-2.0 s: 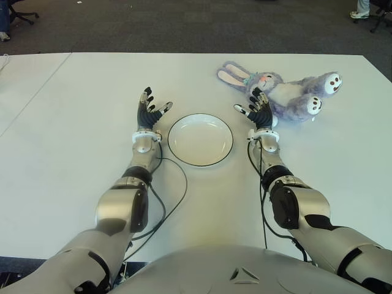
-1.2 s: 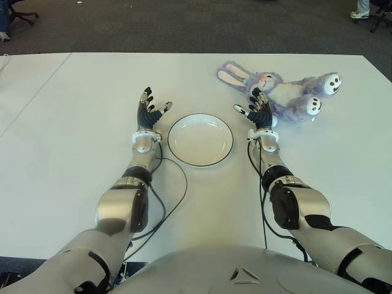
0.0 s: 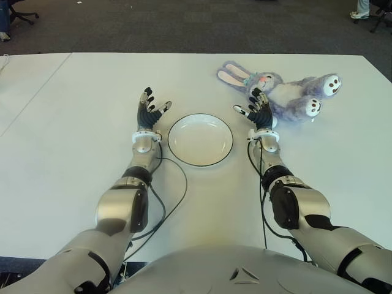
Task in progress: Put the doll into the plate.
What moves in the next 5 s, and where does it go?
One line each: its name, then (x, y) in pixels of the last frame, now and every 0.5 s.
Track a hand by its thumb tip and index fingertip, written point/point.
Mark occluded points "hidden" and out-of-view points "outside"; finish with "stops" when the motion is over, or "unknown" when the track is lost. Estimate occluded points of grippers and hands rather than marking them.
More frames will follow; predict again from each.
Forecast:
right robot hand: (235, 107)/(255, 89) (236, 107)/(257, 89) (235, 106)/(256, 89) (226, 103)/(246, 87) (228, 99)/(244, 86) (233, 89)/(251, 76) (241, 70)/(260, 53) (257, 45)/(277, 27) (265, 34)/(289, 14) (272, 27)/(300, 4) (283, 31)/(312, 1)

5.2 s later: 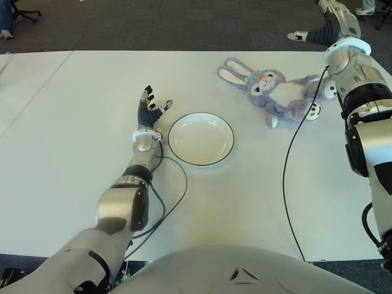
right robot hand: (288, 36)/(317, 1) (298, 53)/(321, 20) (299, 66)/(318, 34) (291, 77)/(309, 50) (286, 83)/(301, 60) (282, 80)/(295, 55) (277, 71)/(289, 43) (272, 63)/(284, 33) (265, 54)/(276, 21) (257, 73)/(265, 46) (254, 82)/(262, 57)

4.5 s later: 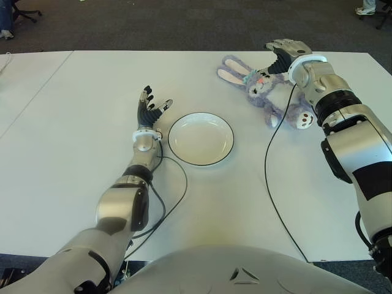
purple plush rabbit doll: (277, 94) (279, 94) (280, 94) (282, 95) (289, 96) (295, 97) (300, 99) (305, 101) (307, 104) (304, 106) (301, 103)
left robot hand: (171, 100)/(148, 87) (171, 100)/(148, 87) (171, 99)/(148, 87) (170, 99)/(148, 87) (169, 98)/(148, 87) (169, 97)/(148, 87) (168, 97)/(148, 87) (168, 96)/(149, 87) stops
right robot hand: (257, 73)/(265, 46) (254, 82)/(262, 57) (251, 92)/(258, 69) (251, 97)/(257, 75) (257, 97)/(264, 76) (263, 98)/(271, 76) (270, 95)/(278, 76) (278, 88)/(284, 77) (280, 83)/(285, 78) (271, 82)/(276, 76) (261, 84)/(267, 76)

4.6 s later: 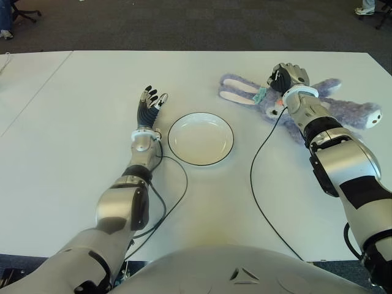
purple plush rabbit doll: (302, 107) (301, 102) (299, 97) (298, 94) (299, 101) (300, 107) (304, 107) (308, 108) (310, 109) (312, 110) (313, 112)
right robot hand: (268, 82)/(273, 76) (259, 85)/(266, 76) (250, 87)/(259, 76) (243, 89)/(252, 75) (247, 90)/(255, 75) (252, 92)/(258, 76) (261, 98)/(265, 81) (268, 104)/(271, 86) (271, 103)/(275, 86) (275, 101)/(280, 86) (277, 98)/(284, 85)

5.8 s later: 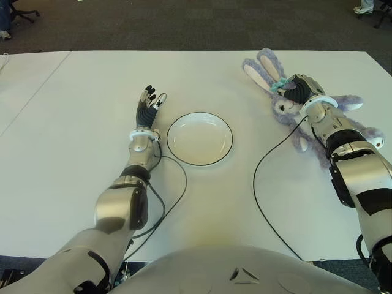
purple plush rabbit doll: (312, 110) (310, 108) (307, 99) (303, 85) (300, 73) (290, 67) (277, 63) (262, 65) (244, 66) (229, 68) (212, 72)
right robot hand: (277, 91)/(287, 80) (276, 87)/(285, 76) (274, 75)/(285, 63) (272, 58)/(285, 44) (269, 43)/(285, 27) (256, 39)/(271, 19) (241, 35)/(255, 13) (226, 40)/(237, 17) (207, 44)/(216, 19) (196, 50)/(202, 24) (184, 54)/(189, 27)

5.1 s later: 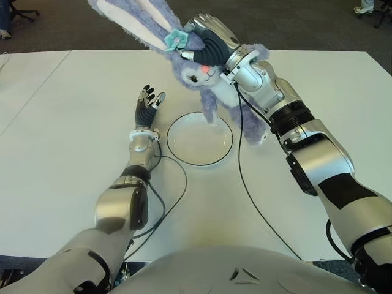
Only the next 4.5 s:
purple plush rabbit doll: (209, 72) (200, 76) (191, 80) (183, 91) (181, 105) (181, 114) (181, 118) (183, 119) (187, 121) (189, 121)
right robot hand: (182, 55)/(186, 28) (172, 61)/(175, 34) (163, 68)/(164, 40) (156, 82)/(156, 55) (155, 98)/(153, 74) (155, 108)/(153, 85) (157, 112)/(154, 89) (159, 115)/(157, 92) (163, 116)/(160, 93) (165, 116)/(162, 94)

